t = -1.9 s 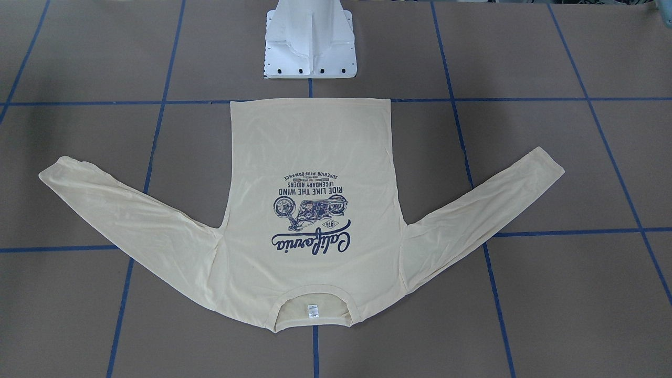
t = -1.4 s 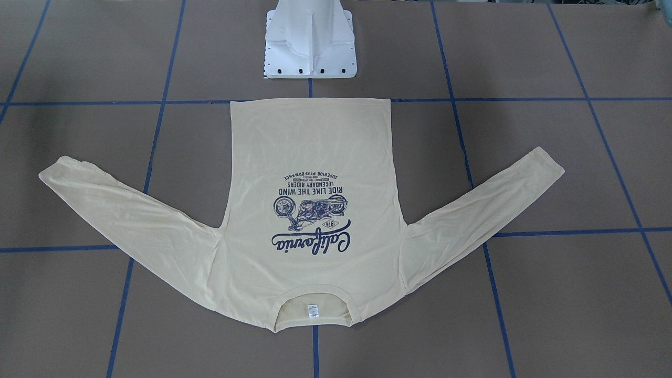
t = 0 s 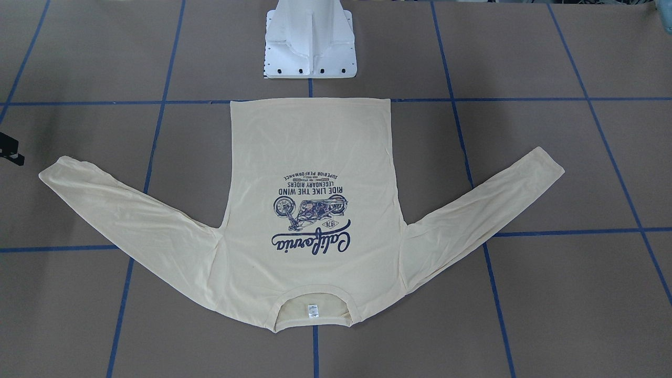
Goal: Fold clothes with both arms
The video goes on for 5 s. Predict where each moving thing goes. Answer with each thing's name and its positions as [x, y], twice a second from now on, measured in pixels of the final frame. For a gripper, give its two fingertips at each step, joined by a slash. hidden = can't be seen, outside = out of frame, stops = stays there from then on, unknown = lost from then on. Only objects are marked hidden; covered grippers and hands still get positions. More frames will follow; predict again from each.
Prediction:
cream long-sleeve shirt: [307, 219] [307, 219] [307, 219] [307, 219] [308, 220] [311, 220] [313, 220] [318, 220] [322, 219] [326, 218] [330, 216]
robot's left gripper: outside outside outside outside outside outside outside outside outside outside [658, 167]/[614, 154]
robot's right gripper: [30, 164]/outside [42, 172]/[5, 174] [60, 175]/[30, 175] [55, 173]/[30, 172] [51, 176]/[43, 176] [40, 181]/[40, 181] [83, 197]/[83, 197] [226, 227]/[225, 227] [356, 241]/[355, 241] [419, 232]/[410, 232] [457, 222]/[413, 220]

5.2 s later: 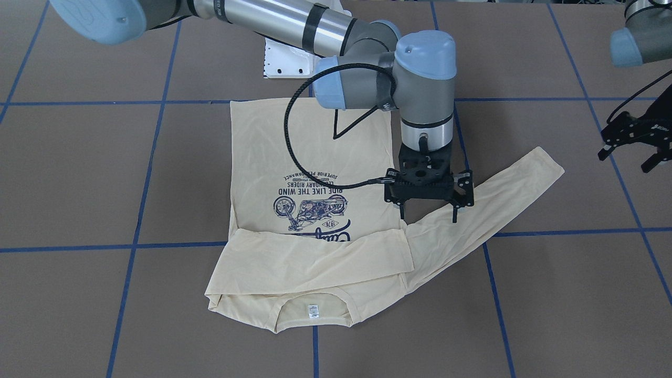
cream long-sleeve shirt: [332, 215] [332, 215] [332, 215] [331, 215] [330, 216] [328, 217] [324, 217] [319, 217] stops
robot's left gripper: [634, 173]/[594, 161] [586, 178]/[557, 169] [570, 175]/[552, 169] [565, 172]/[553, 168] [555, 168]/[554, 168] [501, 172]/[501, 172] [405, 197]/[405, 197] [286, 213]/[286, 213] [227, 232]/[227, 232] [227, 234]/[208, 233] [287, 200]/[242, 195]
robot's right gripper: [444, 220]/[397, 217] [349, 217]/[306, 211] [309, 211]/[267, 206] [307, 211]/[265, 206] [295, 215]/[253, 210] [195, 215]/[153, 211] [93, 223]/[45, 221] [42, 221]/outside [39, 221]/outside [47, 220]/outside [134, 202]/[100, 199]

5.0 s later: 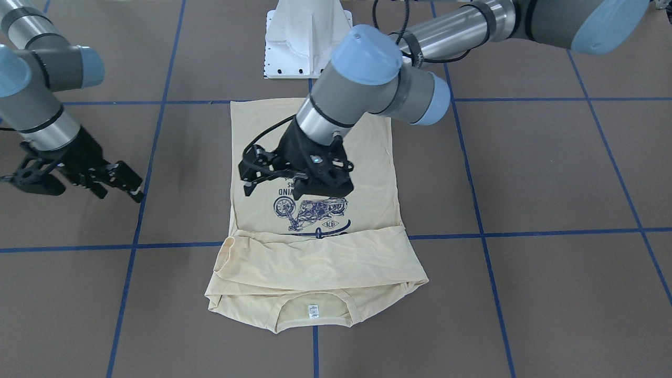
robot's left gripper: [291, 198]/[247, 194] [389, 180]/[351, 171] [420, 179]/[383, 170] [421, 178]/[384, 169] [421, 178]/[384, 169] [422, 178]/[384, 169] [436, 173]/[400, 167] [432, 129]/[403, 130] [404, 106]/[383, 111] [396, 101]/[381, 105] [396, 102]/[382, 105]
robot's right gripper: [140, 200]/[106, 196] [234, 143]/[207, 137] [255, 107]/[232, 99] [249, 107]/[227, 99] [245, 110]/[226, 102] [240, 110]/[231, 107] [237, 105]/[237, 105] [234, 100]/[233, 100] stops

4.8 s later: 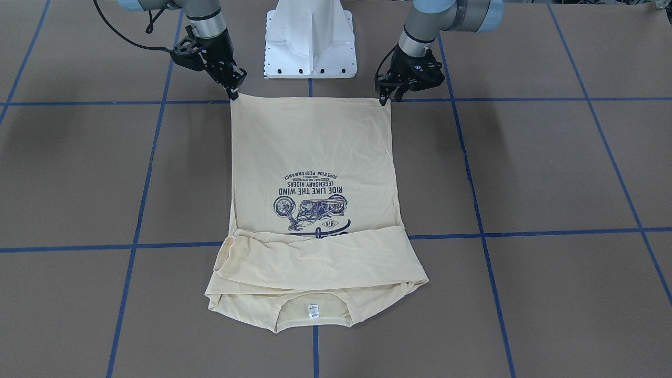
cream long-sleeve shirt: [315, 215] [315, 215] [315, 215] [315, 215] [314, 205] [313, 191] [312, 187] [313, 205] [314, 223] [314, 231] [314, 232]
robot's left gripper: [396, 102]/[382, 105] [395, 102]/[382, 105] [394, 101]/[382, 103] [392, 100]/[383, 103] [385, 99]/[385, 99] [381, 73]/[381, 73] [381, 48]/[381, 48] [392, 105]/[392, 105] [407, 169]/[407, 169] [424, 205]/[423, 205] [428, 232]/[428, 232]
robot's right gripper: [235, 100]/[234, 100] [235, 100]/[234, 100] [235, 99]/[234, 99] [235, 99]/[235, 99] [236, 98]/[235, 98] [237, 84]/[236, 84] [221, 73]/[221, 72] [215, 127]/[214, 126] [209, 185]/[208, 185] [200, 221]/[200, 220] [207, 249]/[206, 249]

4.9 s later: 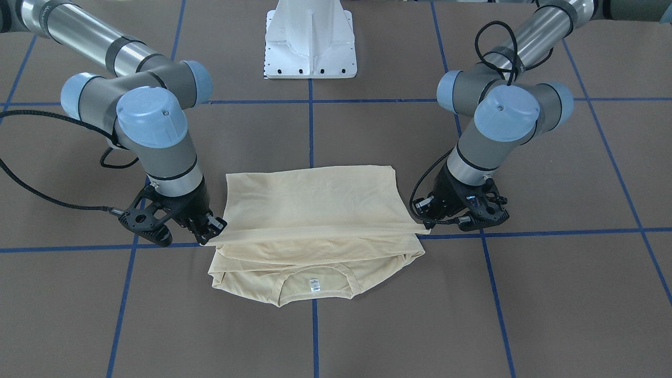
cream long-sleeve shirt: [314, 232] [314, 233] [314, 235] [314, 235] [314, 235] [314, 235] [314, 235] [314, 235] [309, 227] [297, 208] [284, 188]
robot's left gripper: [427, 226]/[427, 226] [426, 251]/[425, 251] [420, 258]/[419, 258] [419, 257]/[418, 258] [428, 252]/[411, 254] [431, 221]/[412, 220] [451, 210]/[415, 208] [457, 209]/[421, 207] [458, 209]/[422, 207] [458, 210]/[422, 208] [453, 202]/[417, 199]
robot's right gripper: [205, 242]/[204, 241] [207, 269]/[206, 269] [208, 276]/[208, 276] [218, 281]/[206, 275] [233, 277]/[204, 264] [221, 223]/[194, 209] [231, 205]/[209, 189] [238, 195]/[220, 180] [234, 190]/[222, 180] [228, 180]/[228, 180] [225, 127]/[224, 127]

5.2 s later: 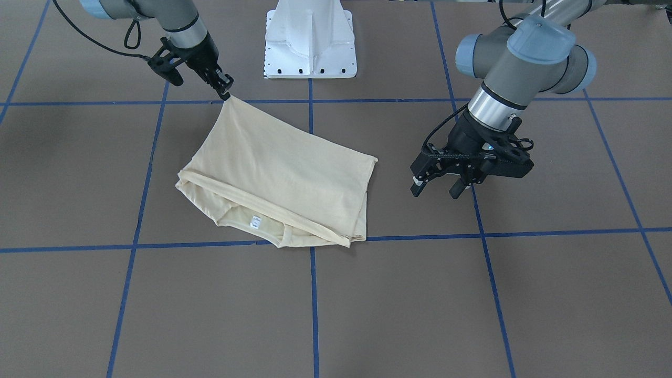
cream long-sleeve shirt: [280, 182] [273, 161] [266, 140] [262, 131] [262, 131] [262, 131] [262, 131] [262, 131] [262, 131] [274, 144] [287, 159]
robot's left gripper: [450, 197]/[414, 195] [425, 176]/[391, 174] [391, 155]/[361, 157] [367, 130]/[340, 134] [374, 125]/[350, 129] [364, 117]/[345, 120] [362, 120]/[345, 122] [360, 126]/[344, 128] [355, 128]/[343, 130] [359, 145]/[358, 145] [370, 217]/[369, 217]
robot's right gripper: [227, 100]/[226, 100] [231, 49]/[230, 48] [231, 65]/[213, 56] [212, 124]/[188, 109] [198, 148]/[173, 133] [192, 158]/[166, 144] [191, 161]/[164, 146] [190, 163]/[164, 148] [190, 163]/[164, 148] [190, 163]/[164, 147] [196, 162]/[170, 147]

